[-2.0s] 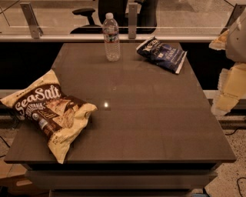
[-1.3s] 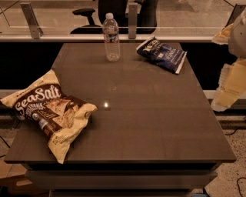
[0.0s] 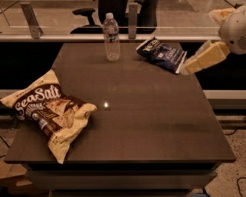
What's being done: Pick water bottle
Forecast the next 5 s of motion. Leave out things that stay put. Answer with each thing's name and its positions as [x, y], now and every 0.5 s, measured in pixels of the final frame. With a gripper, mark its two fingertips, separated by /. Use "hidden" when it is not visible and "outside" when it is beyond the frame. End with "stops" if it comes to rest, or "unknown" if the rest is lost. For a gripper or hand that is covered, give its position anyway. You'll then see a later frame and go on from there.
robot gripper: [184, 72]/[211, 14] [169, 63]/[198, 13] [153, 61]/[180, 17] [140, 60]/[165, 21] [132, 57]/[156, 25] [127, 53]/[153, 28] [130, 50]/[159, 27] [125, 46]/[155, 30] [120, 40]/[148, 31] [116, 41]/[141, 31] [112, 42]/[137, 31]

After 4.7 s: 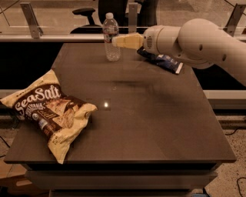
clear plastic water bottle: [111, 38] [111, 38] [111, 38] [111, 38] [111, 38] [111, 37] [112, 35] [112, 35] [113, 35] [114, 34] [115, 30]
robot gripper: [114, 42]/[139, 32] [111, 42]/[136, 31] [108, 43]/[133, 30] [106, 43]/[130, 30] [103, 41]/[124, 28] [98, 38]/[117, 26] [98, 35]/[111, 26] [100, 33]/[107, 26] [102, 32]/[106, 27] [103, 31]/[108, 26] [104, 28]/[108, 23]

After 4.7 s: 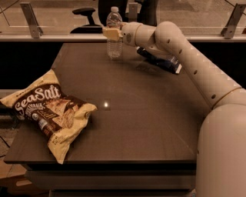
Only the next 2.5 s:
clear plastic water bottle: [115, 33] [116, 29] [117, 24] [118, 19] [119, 13] [120, 7]
robot gripper: [104, 31]/[108, 26] [104, 26]/[109, 21] [104, 22]/[109, 16] [105, 16]/[109, 11] [105, 10]/[110, 7] [106, 4]/[110, 2]

